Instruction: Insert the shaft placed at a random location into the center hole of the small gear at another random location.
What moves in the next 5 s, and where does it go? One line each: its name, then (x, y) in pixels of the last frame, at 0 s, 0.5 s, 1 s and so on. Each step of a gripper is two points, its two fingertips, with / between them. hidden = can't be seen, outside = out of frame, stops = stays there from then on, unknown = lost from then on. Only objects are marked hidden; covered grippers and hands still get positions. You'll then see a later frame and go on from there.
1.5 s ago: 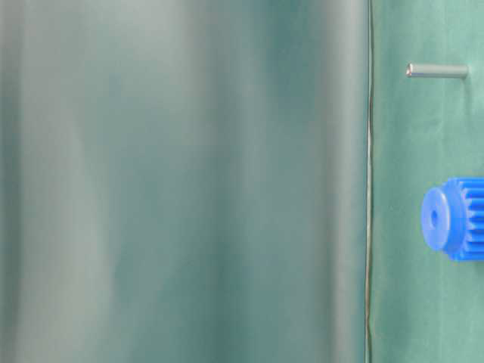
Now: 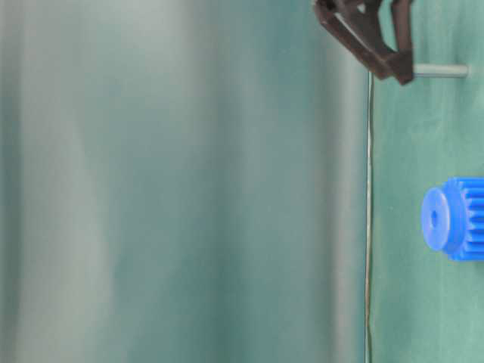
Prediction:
silver metal shaft: (438, 71) (437, 71) (435, 70) (413, 73) (378, 78) (372, 128) (373, 187) (382, 214) (396, 217) (407, 219) (397, 220)
black robot gripper: (407, 80)/(384, 76) (410, 82)/(395, 78) (414, 83)/(406, 79) (393, 87)/(388, 83) (358, 91)/(353, 88) (350, 142)/(346, 137) (350, 203)/(346, 198) (358, 230)/(354, 226) (374, 234)/(370, 230) (385, 237)/(380, 233) (376, 237)/(371, 233)

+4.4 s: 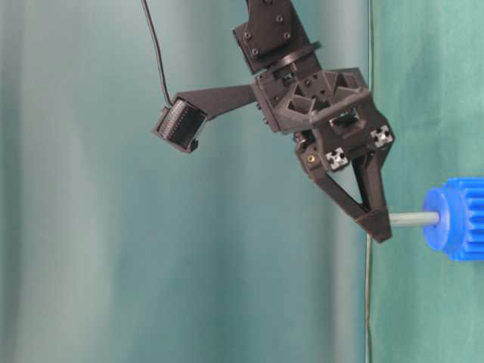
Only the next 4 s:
silver metal shaft: (407, 219) (402, 220) (386, 221) (406, 220) (425, 219) (450, 219) hidden hidden (455, 219)
black robot gripper: (385, 237)/(380, 233) (380, 237)/(375, 233) (365, 237)/(360, 233) (384, 236)/(379, 232) (403, 234)/(399, 229) (428, 237)/(422, 233) (431, 237)/(423, 231) (409, 238)/(397, 229) (376, 240)/(360, 228)

